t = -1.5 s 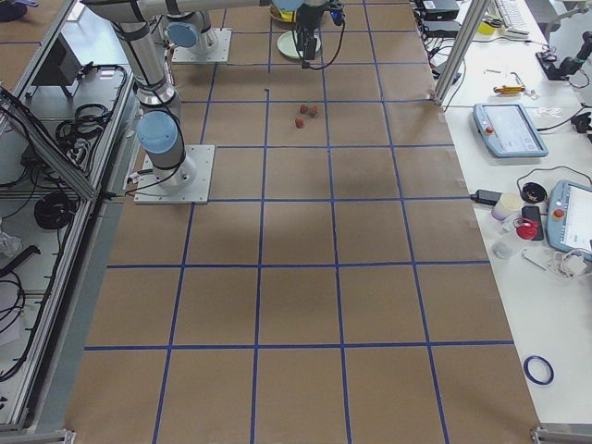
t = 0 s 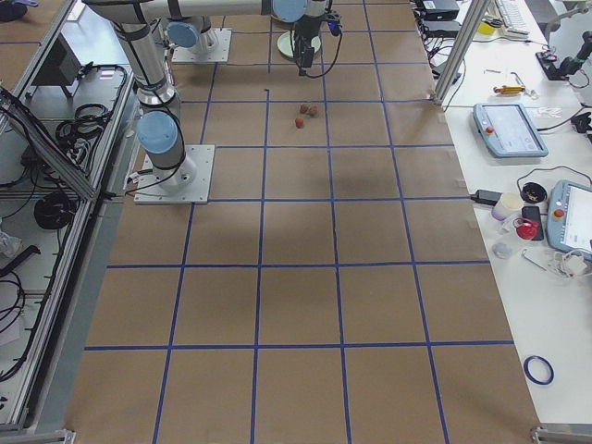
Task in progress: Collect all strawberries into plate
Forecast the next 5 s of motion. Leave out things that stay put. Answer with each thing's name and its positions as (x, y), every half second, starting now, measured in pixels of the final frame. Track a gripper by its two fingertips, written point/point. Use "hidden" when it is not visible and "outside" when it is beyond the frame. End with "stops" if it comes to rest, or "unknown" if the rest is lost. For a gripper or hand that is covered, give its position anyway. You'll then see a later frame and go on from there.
red strawberry: (300, 123) (300, 123) (300, 123) (300, 123) (300, 123) (300, 123) (300, 123) (302, 122) (311, 117) (314, 107) (314, 95)
robot's right gripper: (297, 59)/(301, 75) (298, 71)/(303, 87) (296, 94)/(300, 111) (291, 104)/(295, 121) (294, 109)/(298, 126) (296, 113)/(300, 130) (298, 116)/(302, 132) (299, 123)/(301, 130) (306, 119)/(307, 126) (322, 98)/(323, 104) (317, 84)/(319, 90)

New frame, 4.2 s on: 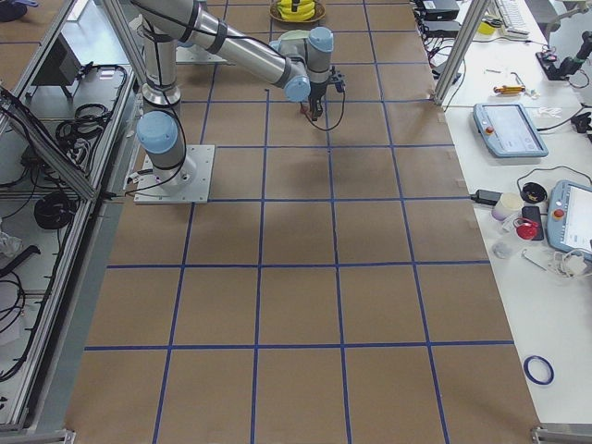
red strawberry: (314, 116) (314, 103) (314, 90) (312, 84) (309, 83) (303, 82) (297, 81) stops
robot's right gripper: (311, 115)/(313, 121) (322, 91)/(323, 97) (315, 82)/(317, 88) (311, 81)/(313, 87) (307, 82)/(309, 88) (305, 76)/(310, 90) (310, 73)/(315, 88) (321, 90)/(323, 104) (322, 90)/(314, 104) (322, 99)/(311, 110) (321, 104)/(309, 114)

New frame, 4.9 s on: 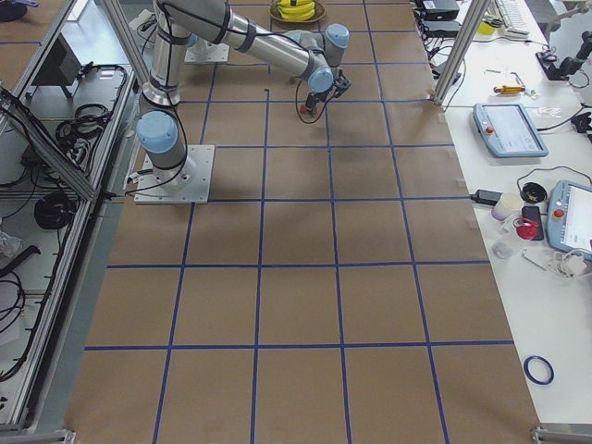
red strawberry: (313, 111) (313, 111) (313, 111) (313, 111) (314, 109) (327, 94) (320, 90) (314, 86) (308, 82) hidden hidden
robot's right gripper: (322, 102)/(310, 113) (320, 105)/(308, 115) (317, 108)/(307, 116) (315, 111)/(308, 116) (318, 112)/(314, 115) (331, 93)/(326, 98) (322, 77)/(318, 82) (313, 81)/(310, 85) (310, 81)/(305, 88) (312, 71)/(304, 83) (310, 80)/(305, 91)

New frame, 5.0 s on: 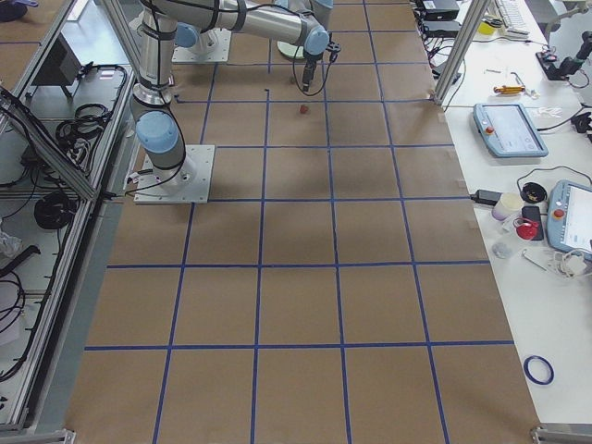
red strawberry: (303, 109) (303, 109) (303, 109) (303, 109) (303, 109) (303, 109) (311, 103) (310, 100) (308, 97) stops
robot's right gripper: (310, 80)/(305, 91) (301, 97)/(301, 107) (297, 103)/(299, 114) (302, 103)/(304, 114) (303, 107)/(305, 115) (304, 109)/(305, 115) (309, 106)/(310, 110) (318, 87)/(318, 92) (310, 85)/(310, 91) (306, 86)/(306, 94) (306, 75)/(306, 90)

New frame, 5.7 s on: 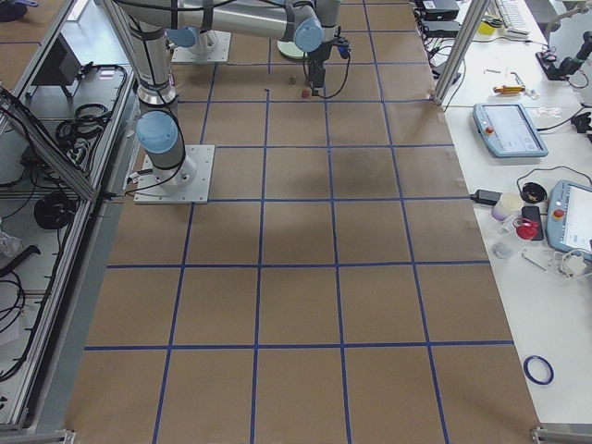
robot's left gripper: outside/(296, 9) (302, 5)/(304, 19) (311, 24)/(313, 36) (316, 37)/(318, 50) (317, 54)/(319, 67) (318, 66)/(323, 78) (314, 74)/(321, 86) (312, 76)/(318, 87) (308, 76)/(314, 87) (305, 78)/(311, 88) (306, 79)/(309, 84)
robot's right gripper: (311, 82)/(314, 95) (313, 73)/(318, 85) (315, 56)/(319, 72) (312, 54)/(316, 72) (309, 59)/(313, 77) (307, 63)/(310, 81) (306, 64)/(309, 81) (305, 66)/(308, 84) stops

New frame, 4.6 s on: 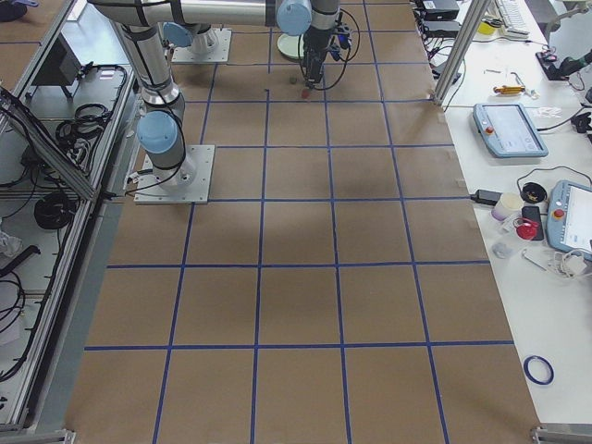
robot's left gripper: (306, 78)/(311, 88) (307, 78)/(309, 83) (311, 59)/(312, 65) (308, 41)/(308, 47) (302, 33)/(301, 39) (303, 28)/(302, 40) (310, 27)/(308, 41) (308, 43)/(309, 58) (295, 61)/(302, 74) (287, 66)/(299, 80) (289, 71)/(301, 84)

